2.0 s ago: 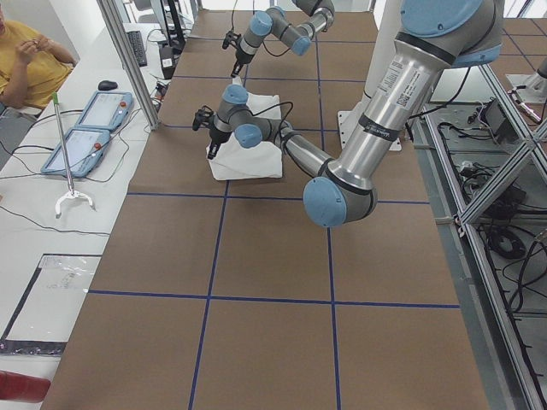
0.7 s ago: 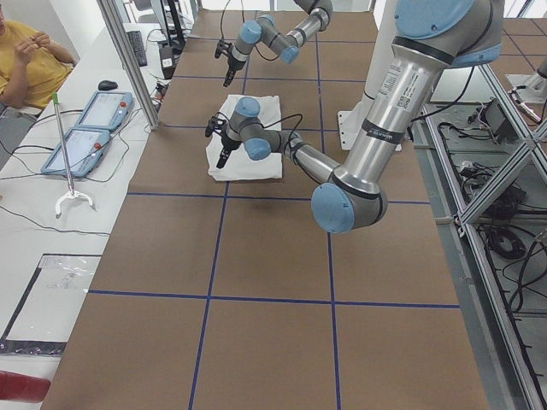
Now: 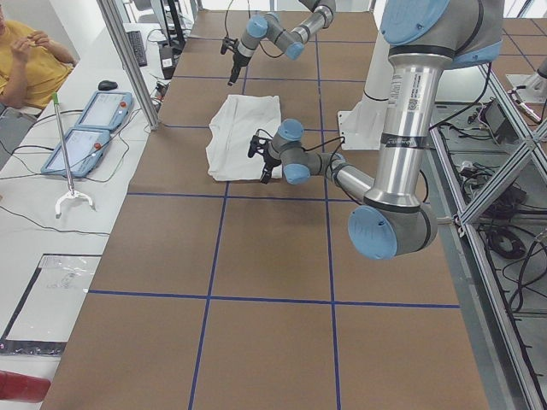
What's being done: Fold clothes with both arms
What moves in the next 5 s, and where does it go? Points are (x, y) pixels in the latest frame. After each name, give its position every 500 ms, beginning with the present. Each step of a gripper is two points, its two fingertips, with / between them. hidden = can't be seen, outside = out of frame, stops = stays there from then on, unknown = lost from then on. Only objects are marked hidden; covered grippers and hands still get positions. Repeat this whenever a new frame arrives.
white cloth: (245, 138) (245, 138) (245, 138) (243, 140) (234, 149) (224, 159) (218, 164) (213, 167) stops
robot's left gripper: (260, 181)/(265, 163) (274, 181)/(278, 164) (279, 172)/(280, 167) (276, 174)/(276, 174) (245, 188)/(246, 187) (190, 192)/(190, 192) (162, 182)/(162, 181) (174, 175)/(181, 163) (180, 175)/(190, 158) stops
robot's right gripper: (230, 86)/(234, 74) (231, 86)/(234, 74) (231, 86)/(234, 74) (231, 87)/(234, 75) (231, 87)/(235, 76) (233, 90)/(236, 78) (237, 96)/(240, 84) (234, 110)/(237, 100) (228, 131)/(233, 122) (229, 135)/(232, 128) (230, 135)/(233, 129)

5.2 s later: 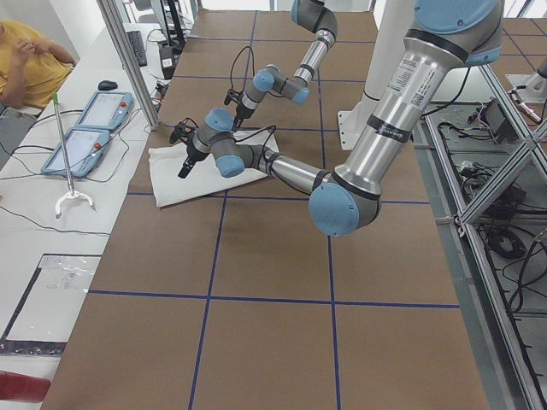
white cloth: (211, 167) (214, 163) (217, 159) (224, 152) (234, 143) (245, 134) stops
robot's right gripper: (231, 135)/(233, 129) (232, 133)/(232, 132) (233, 129)/(233, 128) (258, 108)/(258, 108) (272, 105)/(272, 102) (260, 108)/(261, 97) (243, 121)/(244, 107) (245, 122)/(245, 107) stops

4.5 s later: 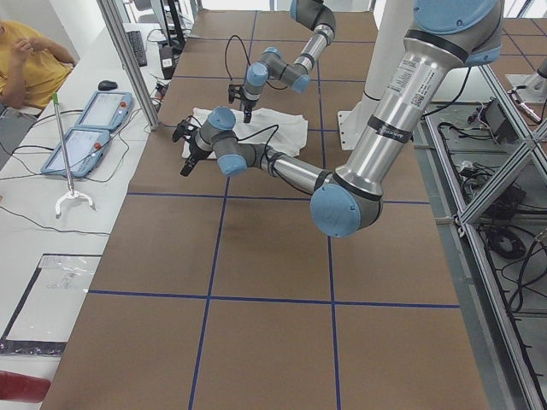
robot's right gripper: (246, 123)/(247, 107) (247, 122)/(247, 107) (247, 117)/(247, 101) (252, 104)/(251, 88) (252, 98)/(251, 82) (253, 114)/(252, 99) (277, 125)/(273, 111) (292, 124)/(288, 115) (292, 123)/(289, 117) (290, 117)/(290, 117) (293, 107)/(293, 107)

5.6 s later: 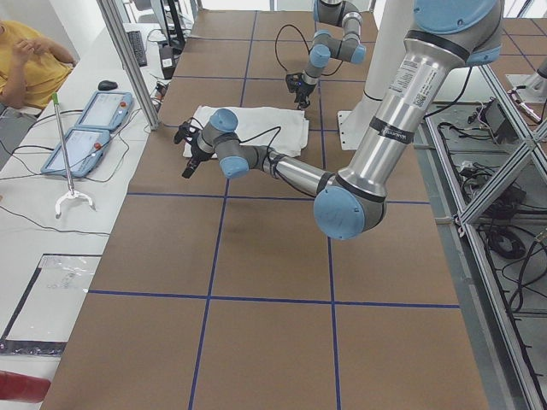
robot's left gripper: (185, 176)/(195, 159) (197, 167)/(205, 149) (249, 154)/(254, 134) (285, 156)/(284, 136) (293, 157)/(291, 139) (295, 157)/(293, 141) (294, 147)/(294, 147) stops
robot's right gripper: (299, 109)/(297, 104) (294, 109)/(290, 97) (295, 102)/(295, 95) (298, 102)/(301, 98) (298, 102)/(301, 98) (299, 103)/(301, 98) (299, 104)/(302, 99) (301, 110)/(306, 106) (302, 115)/(308, 110) (299, 117)/(306, 112) (296, 118)/(303, 112)

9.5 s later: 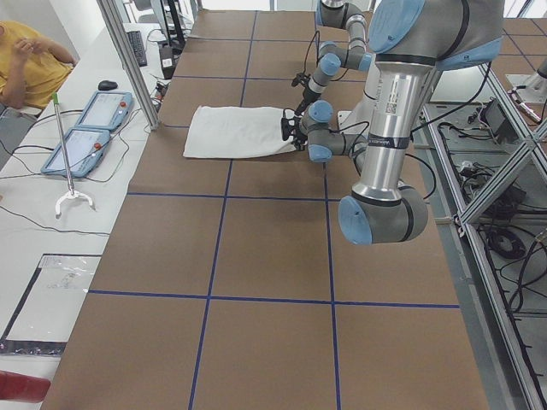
white cloth: (247, 132) (247, 132) (247, 132) (249, 131) (253, 130) (257, 129) (259, 133) (261, 137) stops
robot's left gripper: (293, 143)/(293, 143) (293, 143)/(293, 143) (293, 143)/(293, 143) (293, 143)/(293, 142) (296, 133)/(296, 132) (311, 103)/(311, 103) (300, 107)/(300, 107) (268, 127)/(268, 126) (251, 143)/(251, 143) (245, 151)/(245, 149) (234, 153)/(238, 140)
robot's right gripper: (295, 120)/(303, 112) (295, 123)/(303, 114) (296, 123)/(301, 117) (298, 121)/(298, 121) (296, 112)/(296, 111) (308, 86)/(308, 85) (303, 86)/(303, 86) (274, 97)/(275, 96) (254, 110)/(255, 109) (249, 115)/(252, 112) (248, 117)/(255, 108)

